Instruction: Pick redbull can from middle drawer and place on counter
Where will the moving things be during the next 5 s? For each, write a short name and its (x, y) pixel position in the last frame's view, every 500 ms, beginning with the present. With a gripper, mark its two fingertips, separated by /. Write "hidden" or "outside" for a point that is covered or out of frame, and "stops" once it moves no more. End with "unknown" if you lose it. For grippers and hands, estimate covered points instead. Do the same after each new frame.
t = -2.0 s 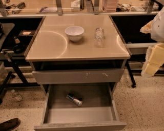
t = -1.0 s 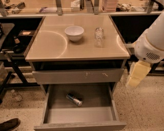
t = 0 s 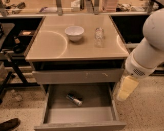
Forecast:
robot gripper with yellow fingers: (120, 99)/(127, 62) (113, 107)/(121, 74) (105, 114)/(115, 85) (100, 116)/(112, 90) (95, 114)/(108, 91) (92, 114)/(105, 93) (90, 115)/(104, 94) (85, 114)/(100, 95) (82, 114)/(96, 95) (79, 113)/(93, 96) (75, 112)/(88, 95)

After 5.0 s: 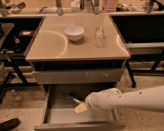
robot gripper with yellow fingers: (75, 112)/(88, 95) (73, 111)/(86, 95) (71, 111)/(83, 95) (68, 110)/(81, 95) (67, 109)/(79, 94) (66, 108)/(78, 93) (66, 106)/(78, 92) (66, 106)/(77, 92) stops

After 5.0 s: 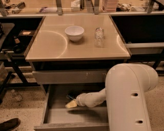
blue and silver Red Bull can: (75, 100) (74, 100) (74, 100) (74, 100) (74, 101) (74, 102) (75, 103) (76, 103) (75, 102) stops
robot gripper with yellow fingers: (66, 107)/(77, 93) (68, 105)/(75, 96) (71, 102)/(74, 98) (71, 102)/(74, 99) (71, 102)/(74, 99) (72, 103)/(75, 99) (73, 104)/(76, 101) (73, 104)/(78, 100) (73, 104)/(77, 99) (72, 103)/(77, 98) (73, 103)/(78, 98)

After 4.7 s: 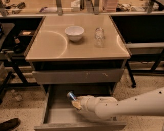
blue and silver Red Bull can: (75, 101) (76, 101) (76, 100) (75, 97) (73, 94) (71, 89) (68, 84) (65, 77) (63, 73) (63, 69) (63, 62)
robot gripper with yellow fingers: (72, 103)/(77, 98) (73, 102)/(79, 98) (74, 101)/(79, 96) (72, 99)/(78, 94) (70, 95)/(76, 90) (68, 91)/(74, 85) (64, 85)/(71, 80) (61, 79)/(69, 73) (59, 75)/(67, 69) (59, 71)/(67, 65) (59, 64)/(67, 58)

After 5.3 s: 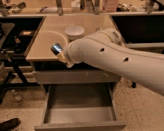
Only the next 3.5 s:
blue and silver Red Bull can: (63, 56) (59, 51) (56, 46) (53, 43) (49, 44) (47, 44) stops
robot gripper with yellow fingers: (58, 58)/(66, 52) (55, 53)/(62, 47) (52, 48)/(59, 43) (49, 45)/(55, 40) (46, 46)/(52, 41) (44, 46)/(50, 41) (44, 46)/(50, 41) (43, 47)/(52, 40)

